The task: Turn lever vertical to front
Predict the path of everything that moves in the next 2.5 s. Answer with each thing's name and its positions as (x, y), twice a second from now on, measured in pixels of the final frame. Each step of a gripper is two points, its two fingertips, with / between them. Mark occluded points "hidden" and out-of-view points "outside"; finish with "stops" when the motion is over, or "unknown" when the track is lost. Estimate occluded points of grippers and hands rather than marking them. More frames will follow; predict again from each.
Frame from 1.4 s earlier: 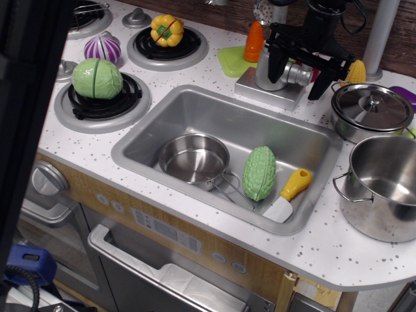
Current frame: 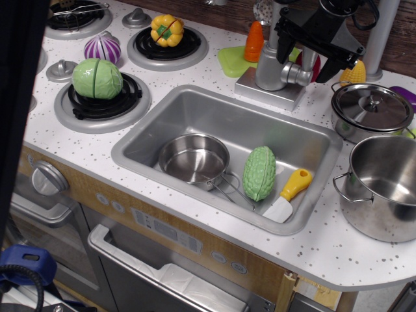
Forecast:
silver faucet lever: (306, 62) (306, 62) (306, 62) (305, 63) (301, 69) (298, 77)
black robot gripper: (281, 63)/(320, 83) (285, 50)/(323, 68) (292, 41)/(327, 57) (302, 40)/(326, 53) (296, 55)/(317, 64) (289, 74)/(310, 82)

